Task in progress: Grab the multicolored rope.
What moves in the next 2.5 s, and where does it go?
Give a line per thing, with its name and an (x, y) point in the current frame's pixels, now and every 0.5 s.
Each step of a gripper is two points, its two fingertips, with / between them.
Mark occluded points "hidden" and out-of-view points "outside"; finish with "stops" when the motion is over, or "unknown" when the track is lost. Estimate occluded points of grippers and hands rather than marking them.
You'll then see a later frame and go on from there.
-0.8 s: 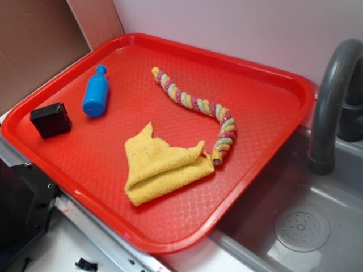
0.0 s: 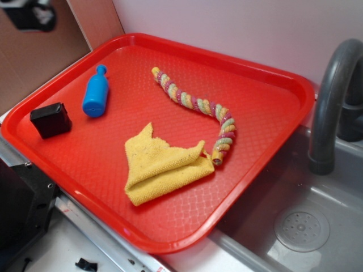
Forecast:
multicolored twisted rope: (201, 105) (201, 105) (201, 105) (202, 105) (202, 105) (197, 112)
robot's right gripper: outside/(41, 23) (89, 64)/(138, 43) (143, 89)/(184, 65) (173, 106)/(210, 86) (185, 109)/(211, 96) (184, 108)/(202, 104)

